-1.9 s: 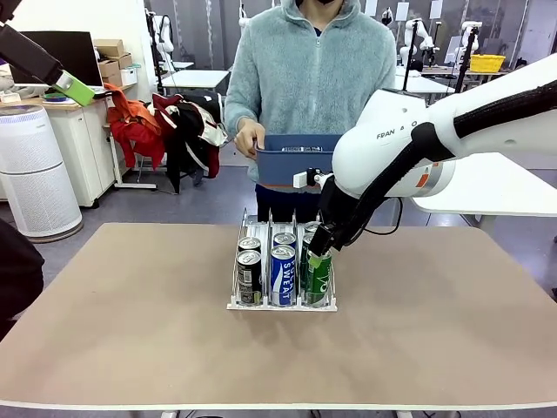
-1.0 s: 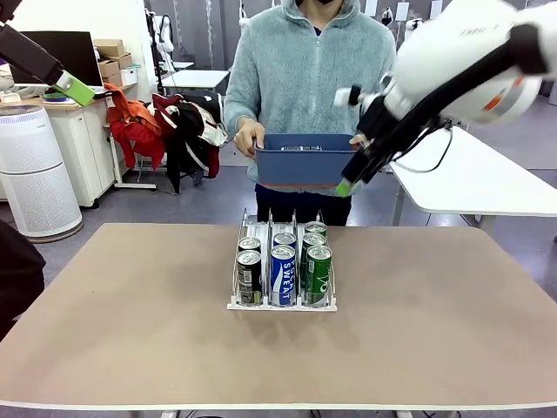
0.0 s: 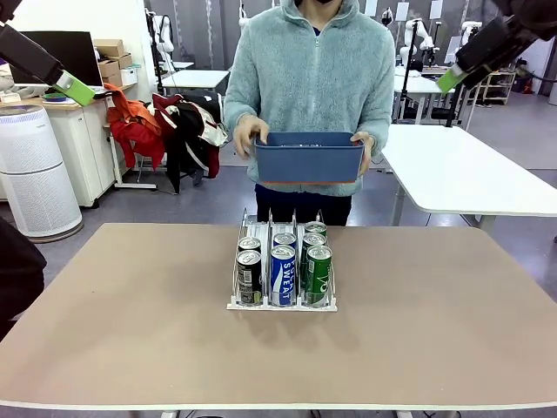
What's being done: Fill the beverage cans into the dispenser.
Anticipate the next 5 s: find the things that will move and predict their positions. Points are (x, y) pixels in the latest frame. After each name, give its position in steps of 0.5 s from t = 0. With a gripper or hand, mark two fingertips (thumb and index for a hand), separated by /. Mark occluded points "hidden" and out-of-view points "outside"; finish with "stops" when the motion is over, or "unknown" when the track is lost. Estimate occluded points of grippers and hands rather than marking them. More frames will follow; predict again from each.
black Pepsi can with lime band: hidden hidden hidden hidden (198, 108) (191, 117) (185, 125) stops
hand on the left: (264, 142)/(249, 152) (277, 138)/(281, 140) (266, 128)/(269, 132) (239, 115)/(228, 126) (211, 102)/(187, 119) (203, 109)/(179, 129) (197, 114)/(174, 137) (199, 114)/(178, 138) (201, 116)/(180, 139) (199, 116)/(178, 138) (198, 117)/(175, 138)
hand on the right: (352, 139)/(359, 172) (354, 131)/(361, 167) (355, 129)/(362, 165) (356, 130)/(363, 164) (356, 131)/(365, 164) (357, 133)/(367, 164) (359, 135)/(369, 166) (359, 139)/(368, 172) (357, 139)/(365, 173) stops
robot's left gripper: (90, 100)/(78, 92) (90, 100)/(78, 92) (90, 100)/(78, 92) (90, 100)/(78, 92) (90, 100)/(78, 92) (90, 100)/(78, 92) (90, 100)/(78, 92) (90, 100)/(78, 92) (90, 100)/(78, 92) (117, 102)/(99, 90) (145, 107)/(121, 93)
robot's right gripper: (469, 85)/(445, 87) (488, 83)/(464, 84) stops

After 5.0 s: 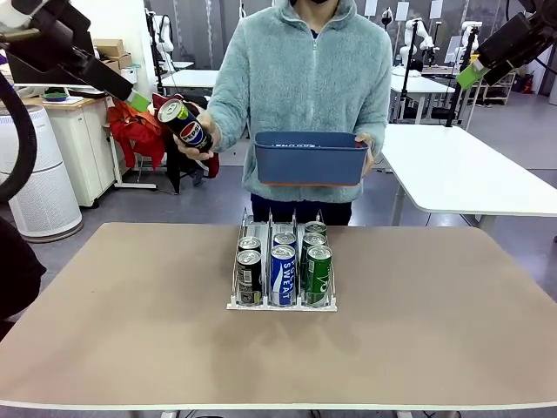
hand on the left: (198, 117)/(175, 138) (196, 117)/(173, 138) (195, 118)/(172, 139) (194, 118)/(171, 139) (191, 119)/(168, 140) (190, 119)/(167, 139) (190, 119)/(167, 139) (193, 120)/(169, 140) (193, 119)/(169, 139) (192, 119)/(169, 138) (201, 113)/(162, 142)
robot's left gripper: (145, 107)/(121, 93) (164, 115)/(140, 103) (165, 112)/(141, 100) (171, 117)/(147, 105) (183, 125)/(160, 113) (186, 132)/(164, 120) (185, 131)/(173, 124) (186, 129)/(172, 122) (180, 125)/(173, 121) (184, 127)/(170, 120) (184, 128)/(170, 120)

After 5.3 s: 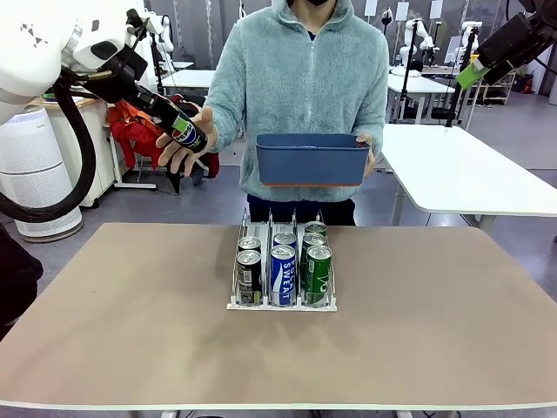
black Pepsi can with lime band: (180, 127) (181, 128) (186, 153) (193, 189) (197, 211) (199, 216) (213, 237) (229, 264) (235, 280) (236, 281) (238, 276)
blue Pocari Sweat can: (298, 157) hidden (302, 147) stops
blue plastic bin: (312, 159) (312, 158) (315, 152) stops
hand on the left: (207, 109)/(158, 145) (221, 123)/(198, 158) (260, 128)/(259, 165) (266, 127)/(264, 162) stops
hand on the right: (357, 139)/(365, 173) (355, 137)/(364, 170) (359, 131)/(368, 164) stops
robot's left gripper: (184, 128)/(170, 120) (184, 128)/(170, 120) (189, 148)/(173, 142) (199, 186)/(181, 179) (204, 215)/(187, 208) (203, 210)/(186, 203) (222, 232)/(202, 225) (244, 269)/(224, 259) (244, 283)/(226, 273) (244, 284)/(227, 272) (246, 275)/(228, 265)

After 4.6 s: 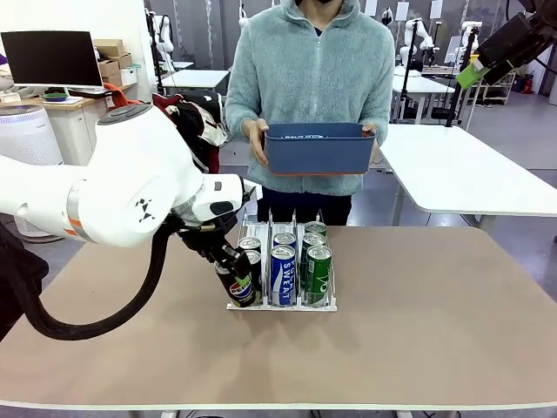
black Pepsi can with lime band: (236, 280) (239, 275) (241, 269) (244, 265) (247, 262) (248, 265) (250, 271) (252, 276) stops
black soda can: (249, 278) (252, 275) (254, 269) (254, 265) stops
black soda can: (250, 263) (251, 260) (251, 255) (252, 252) stops
robot's left gripper: (244, 282)/(226, 271) (247, 275)/(229, 265) (250, 268)/(232, 260) (252, 263)/(235, 255) (257, 257)/(240, 249) (257, 259)/(240, 251) (261, 271)/(245, 262) (262, 272)/(245, 263) (264, 271)/(243, 261) (261, 259)/(232, 246) (258, 257)/(228, 243)

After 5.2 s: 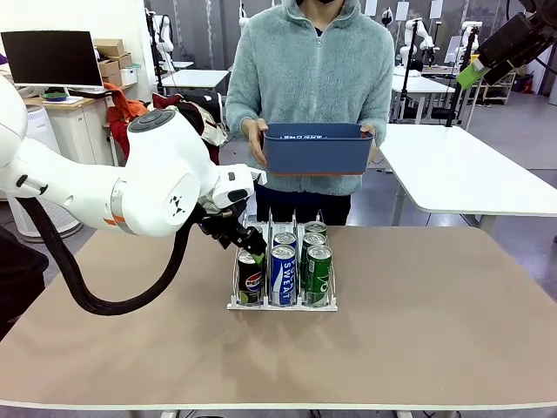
blue Pocari Sweat can: (303, 145) (303, 145) (302, 145) (302, 145) hidden hidden hidden (269, 75) (240, 94) (211, 112) (195, 124)
hand on the left: (266, 128)/(265, 162) (266, 128)/(265, 162) (266, 127)/(264, 161) (266, 125)/(264, 160) (267, 122)/(264, 158) (264, 108)/(265, 137) (261, 92)/(267, 112) (258, 75)/(269, 87) (240, 93)/(235, 105) (222, 111)/(201, 123) (213, 122)/(181, 133)
robot's left gripper: (258, 258)/(229, 245) (259, 258)/(229, 244) (241, 239)/(215, 225) (209, 190)/(186, 177) (181, 122)/(156, 112) (175, 104)/(151, 93) (175, 104)/(151, 92) stops

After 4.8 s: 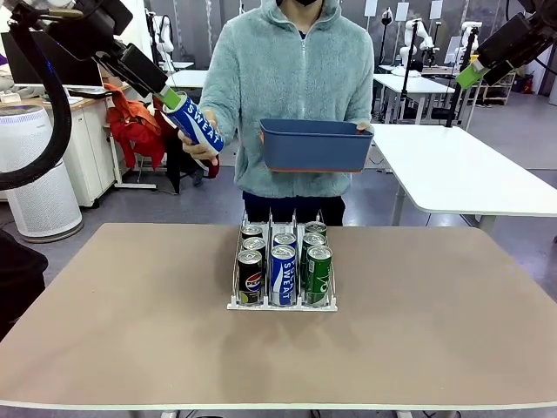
hand on the right: (358, 128)/(366, 158) (358, 130)/(366, 161) (358, 132)/(366, 165) (361, 132)/(369, 165) (360, 133)/(367, 166) (360, 133)/(367, 166) (362, 134)/(369, 167) stops
robot's left gripper: (175, 104)/(151, 92) (170, 93)/(145, 79) (174, 104)/(151, 86) (187, 112)/(163, 95) (188, 111)/(165, 95) (198, 122)/(175, 107) (199, 128)/(176, 113) (195, 125)/(190, 121) (198, 127)/(184, 118) stops

